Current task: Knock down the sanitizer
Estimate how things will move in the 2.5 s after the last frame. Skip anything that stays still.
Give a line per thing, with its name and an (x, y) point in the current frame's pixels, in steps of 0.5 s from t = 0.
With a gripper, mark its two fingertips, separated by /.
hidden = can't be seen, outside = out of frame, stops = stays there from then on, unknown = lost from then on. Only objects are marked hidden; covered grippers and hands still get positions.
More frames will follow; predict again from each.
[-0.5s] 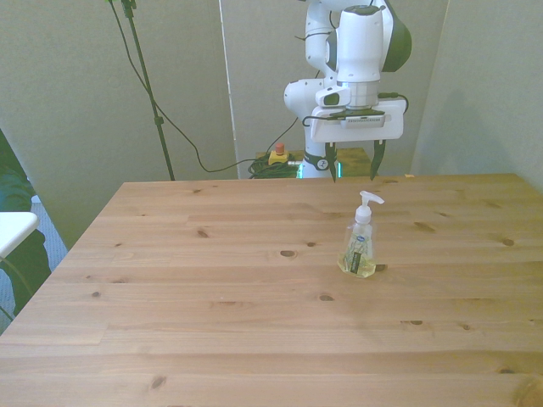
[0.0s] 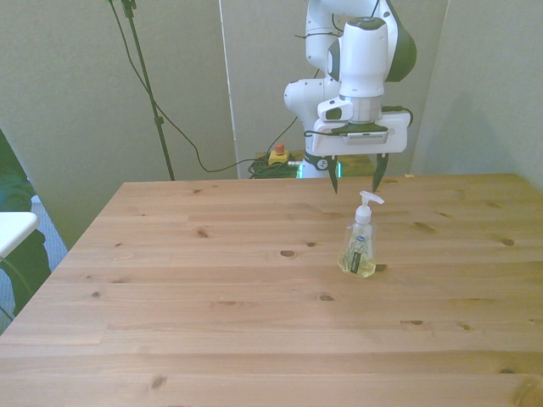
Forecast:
clear sanitizer pump bottle: (359, 242) (359, 243) (358, 244) (357, 250) (354, 277) (350, 304)
gripper: (337, 185)/(371, 183) (350, 203)/(387, 203) (357, 212)/(382, 213) (358, 238)/(370, 240) (372, 240)/(372, 240) (371, 205)/(372, 206)

